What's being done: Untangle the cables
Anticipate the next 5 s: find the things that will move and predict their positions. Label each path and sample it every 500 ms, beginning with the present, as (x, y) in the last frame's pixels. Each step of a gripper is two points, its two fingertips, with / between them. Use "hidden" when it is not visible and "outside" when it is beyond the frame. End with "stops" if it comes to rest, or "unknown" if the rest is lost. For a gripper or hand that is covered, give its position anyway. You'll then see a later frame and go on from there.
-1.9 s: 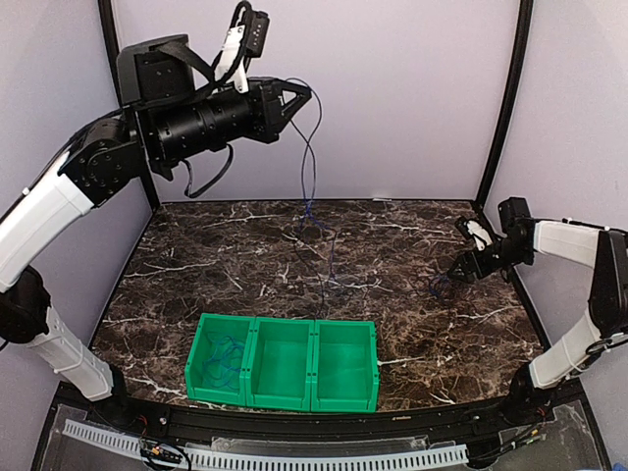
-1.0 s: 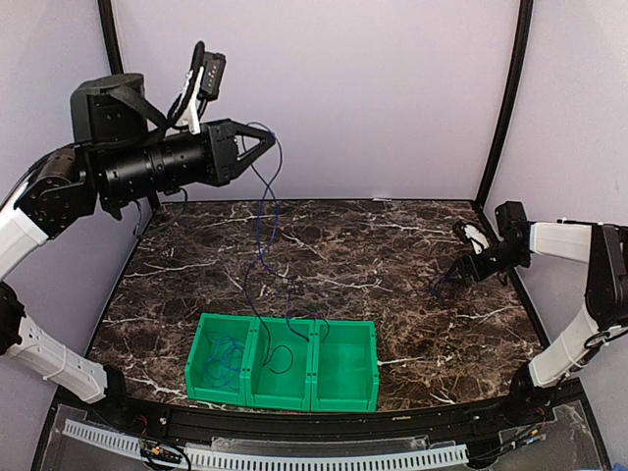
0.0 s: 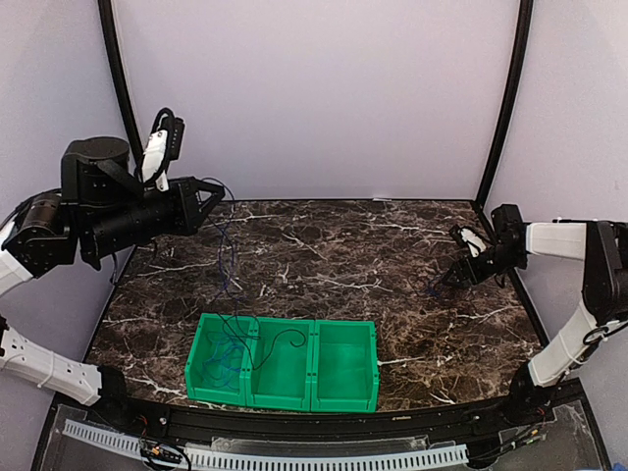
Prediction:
dark blue cable: (240, 299) (271, 308) (276, 327) (273, 351) (274, 363) (275, 370) (280, 371) stops
robot's left gripper: (223, 192)/(224, 192) (273, 214)/(274, 214) (280, 232)/(281, 232) (293, 281)/(294, 282) (287, 323)/(288, 323) (301, 341)/(302, 341) (294, 346)/(298, 347) (287, 311)/(311, 321) (279, 338)/(296, 361) (290, 361)/(291, 362) (284, 353)/(285, 354)
robot's right gripper: (444, 281)/(461, 273) (443, 284)/(459, 277) (441, 288)/(458, 281) (441, 288)/(457, 281) (430, 283)/(444, 272) (421, 285)/(432, 271) (420, 286)/(431, 272) (420, 286)/(431, 272) (420, 288)/(430, 274) (418, 292)/(427, 278) (418, 292)/(428, 280)

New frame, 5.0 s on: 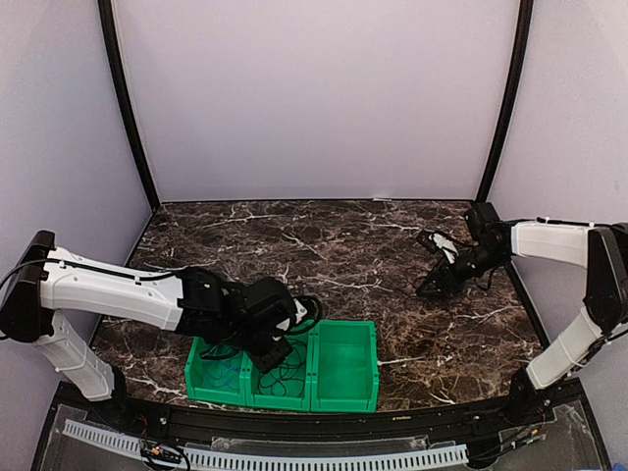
dark blue cable: (433, 287) (434, 286) (436, 283) (437, 279) (439, 275) (438, 277) (436, 280) (427, 275) (425, 247) (425, 207) (371, 165)
robot's left gripper: (283, 352)/(284, 353) (281, 342)/(294, 356) (285, 300)/(306, 324) (311, 283)/(333, 304) (383, 239)/(409, 255) (419, 234)/(442, 249) (435, 248)/(436, 249) (437, 215)/(438, 216) (438, 185)/(439, 185) (431, 93)/(432, 94) (368, 10)/(369, 10)
robot's right gripper: (418, 293)/(427, 280) (429, 272)/(441, 262) (442, 264)/(454, 258) (444, 272)/(448, 270) (452, 238)/(453, 238) (446, 233)/(447, 232) (447, 232)/(448, 231) (432, 275)/(437, 263) (422, 285)/(426, 279) (424, 292)/(427, 290) (445, 289)/(451, 286)

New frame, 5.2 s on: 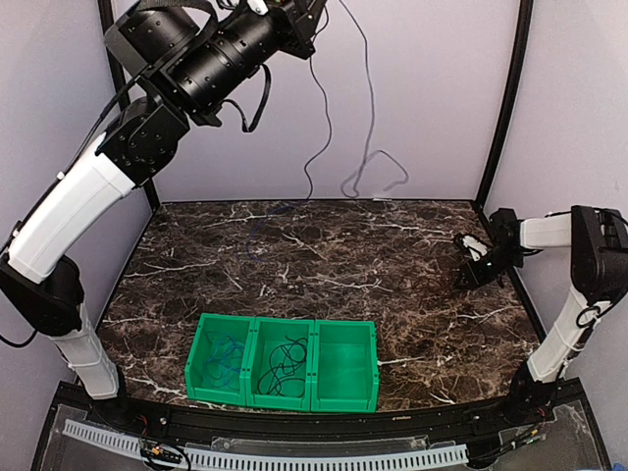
dark blue cable: (329, 147) (321, 167) (295, 191) (280, 227) (286, 243) (290, 262) (285, 257) (276, 247) (281, 234) (283, 213) (273, 191)
robot's left gripper: outside (324, 36)/(326, 36) (292, 67)/(293, 67) (275, 106)/(276, 107) (281, 144)/(282, 144) (283, 137)/(284, 138) (274, 154)/(275, 155) (248, 109)/(249, 110) (258, 110)/(259, 111) (273, 87)/(275, 88) (255, 54)/(257, 55)
robot's right gripper: (456, 285)/(465, 282) (459, 280)/(473, 274) (471, 248)/(488, 239) (456, 250)/(472, 240) (449, 251)/(465, 240) (448, 252)/(464, 240) (446, 254)/(462, 243) (446, 260)/(461, 249) stops

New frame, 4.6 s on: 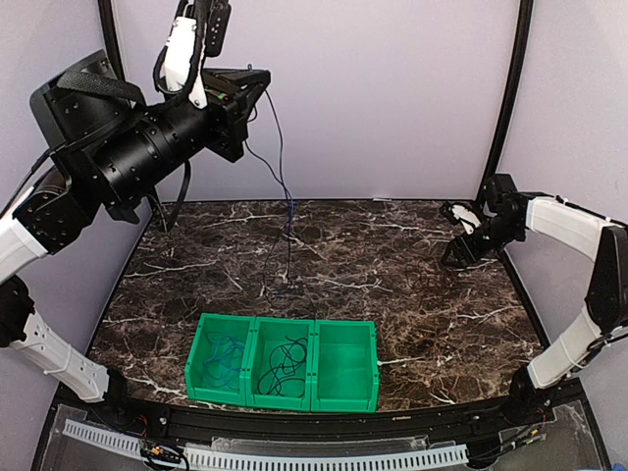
dark blue cable: (278, 203) (271, 187) (274, 167) (279, 174) (302, 213) (288, 236) (284, 261) (286, 286) (277, 312) (282, 349) (284, 359)
robot's left gripper: (267, 75)/(269, 76) (252, 46)/(254, 47) (256, 10)/(257, 11) (269, 18)/(271, 18) (286, 63)/(287, 64) (264, 75)/(266, 76) (283, 130)/(284, 131) (280, 183)/(282, 184) (268, 234)/(270, 235) (269, 315)/(270, 316) (286, 343)/(287, 343)
robot's right gripper: (442, 262)/(458, 251) (442, 262)/(457, 252) (442, 262)/(457, 252) (442, 262)/(457, 252) (441, 264)/(457, 253) (441, 265)/(456, 255) (441, 267)/(456, 256) (440, 269)/(455, 259) (396, 269)/(403, 251) (362, 300)/(363, 280) (365, 303)/(366, 283)

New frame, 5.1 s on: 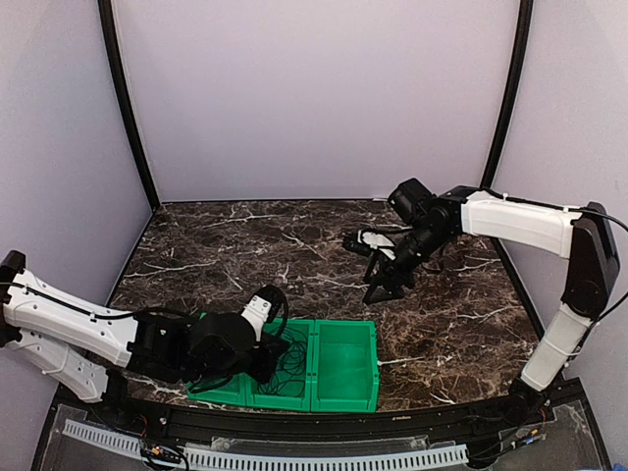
thin dark brown cable: (431, 282) (431, 282) (431, 282) (431, 282) (431, 282) (431, 282) (432, 274) (432, 247) (419, 254) (409, 246) (399, 233)
robot's left gripper: (286, 343)/(287, 344) (300, 353)/(301, 353) (294, 353)/(304, 357) (284, 330)/(310, 343) (289, 291)/(316, 304) (302, 280)/(329, 292) (322, 262)/(350, 274) (373, 245)/(401, 255) (384, 224)/(412, 233) (391, 230)/(393, 231) (382, 195)/(383, 195)
robot's right gripper: (365, 302)/(366, 282) (367, 302)/(367, 282) (375, 293)/(377, 273) (422, 258)/(434, 245) (433, 261)/(447, 251) (430, 263)/(441, 256) (433, 259)/(434, 258) (444, 194)/(445, 193) (428, 206)/(428, 206) (425, 214)/(425, 213) (407, 270)/(418, 254)

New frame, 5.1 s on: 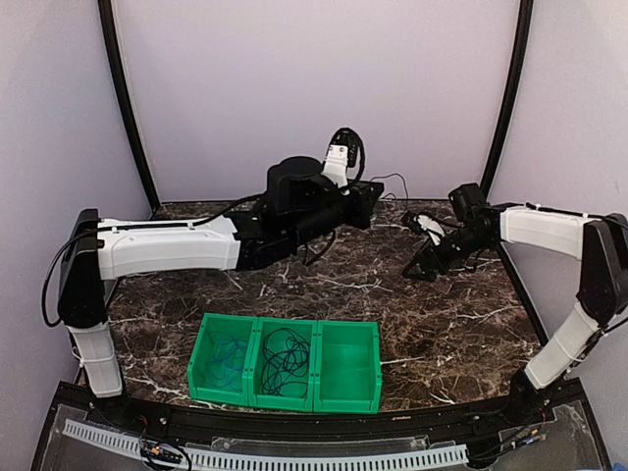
thin dark brown cable: (397, 232) (382, 226) (297, 157) (255, 135) (327, 226) (353, 262) (343, 258) (333, 253) (323, 255) (320, 258) (318, 260)
robot's left gripper: (380, 188)/(381, 189) (368, 187)/(369, 188) (307, 75)/(308, 75) (265, 55)/(266, 55) (330, 168)/(331, 168) (339, 247)/(340, 247) (324, 192)/(325, 192) (318, 218)/(319, 218) (308, 233)/(309, 233) (304, 237)/(305, 237) (303, 238)/(304, 238)
robot's right gripper: (404, 274)/(416, 259) (402, 278)/(406, 275) (418, 269)/(419, 269) (422, 265)/(433, 260) (421, 235)/(433, 223) (399, 263)/(408, 252) (390, 269)/(399, 258) (371, 267)/(380, 259) (343, 271)/(351, 266) (354, 284)/(361, 275) (345, 280)/(350, 270)

